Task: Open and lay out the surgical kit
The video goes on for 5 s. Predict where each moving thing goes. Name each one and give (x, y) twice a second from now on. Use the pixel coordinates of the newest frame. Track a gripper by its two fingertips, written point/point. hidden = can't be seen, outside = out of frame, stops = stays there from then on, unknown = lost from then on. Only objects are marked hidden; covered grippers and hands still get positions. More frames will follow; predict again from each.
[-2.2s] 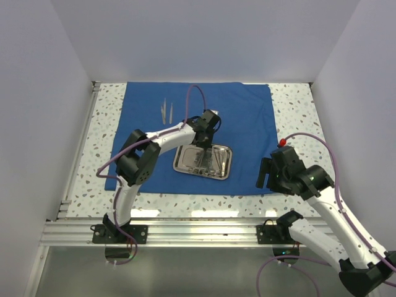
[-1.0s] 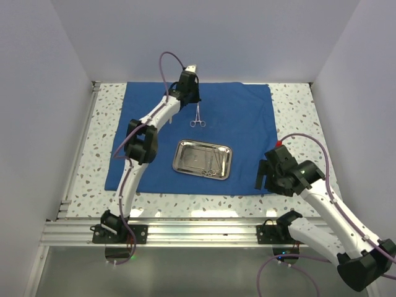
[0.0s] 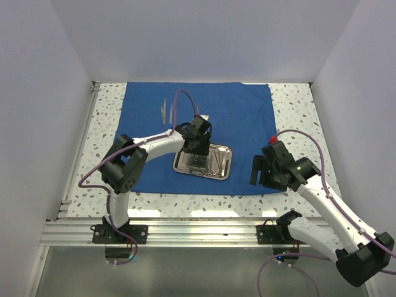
steel surgical scissors: (209, 163) (208, 163) (203, 163) (198, 163) (196, 163) (196, 163) (196, 163) (196, 162) (198, 156) (200, 127) hidden
robot's left gripper: (196, 152)/(207, 153) (205, 156)/(212, 157) (209, 154)/(209, 154) (202, 144)/(204, 144) (194, 146)/(200, 147) (194, 162)/(198, 163) (194, 168)/(199, 169) (198, 169)/(198, 169) (198, 153)/(198, 153) (203, 125)/(203, 125) (188, 121)/(205, 121)

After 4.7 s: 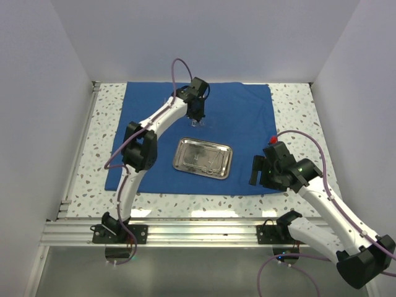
steel surgical scissors: (212, 164) (212, 164) (212, 164) (212, 164) (211, 163) (208, 161) (200, 148) (193, 125) (192, 119) stops
robot's left gripper: (199, 119)/(200, 119) (190, 122)/(206, 124) (196, 153)/(210, 157) (202, 157)/(215, 162) (212, 150)/(219, 153) (214, 148)/(214, 148) (201, 138)/(201, 138) (198, 107)/(198, 107) (187, 104)/(205, 106) (160, 119)/(181, 120) (139, 150)/(161, 151)
robot's right gripper: (250, 182)/(269, 186) (250, 182)/(269, 186) (250, 182)/(268, 186) (251, 183)/(269, 187) (251, 184)/(270, 188) (251, 184)/(270, 188) (251, 184)/(270, 188) (251, 184)/(270, 188) (249, 182)/(268, 186) (229, 149)/(240, 151) (227, 146)/(231, 146)

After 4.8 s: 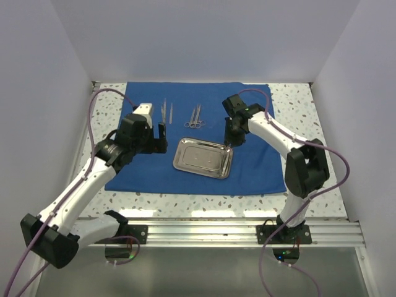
wide steel tweezers: (224, 162) (224, 162) (224, 161) (219, 148) (219, 127) (227, 121) (230, 118) (230, 118) hidden hidden hidden
slim steel tweezers: (221, 161) (221, 161) (220, 161) (220, 160) (220, 160) (220, 160) (220, 160) (220, 160) (219, 159) (216, 157) (216, 146)
robot's left gripper: (145, 143)/(167, 144) (137, 158)/(159, 159) (139, 159)/(161, 161) (143, 160)/(165, 162) (151, 154)/(171, 154) (151, 156)/(172, 156) (156, 154)/(176, 154) (157, 153)/(177, 154) (149, 160)/(170, 162) (146, 163)/(166, 165) (146, 163)/(167, 165)
robot's right gripper: (227, 145)/(231, 146) (227, 147)/(231, 148) (226, 153)/(230, 153) (222, 139)/(222, 139) (220, 116)/(221, 116) (230, 97)/(241, 101) (223, 114)/(239, 118) (209, 140)/(225, 141) (211, 147)/(224, 148) (219, 152)/(219, 152) (211, 130)/(211, 130)

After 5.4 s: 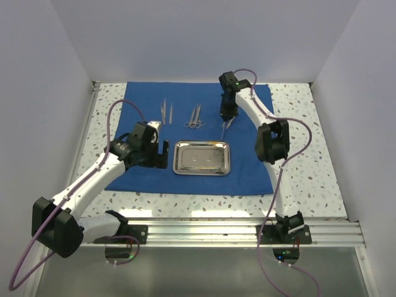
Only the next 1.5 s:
slim steel tweezers: (223, 129) (230, 120) stops
robot's left gripper: (146, 162)/(167, 165) (152, 158)/(172, 159) (156, 152)/(176, 154) (141, 145)/(163, 147)
robot's right gripper: (225, 120)/(225, 120) (234, 110)/(234, 110) (228, 107)/(246, 112) (218, 104)/(241, 107)

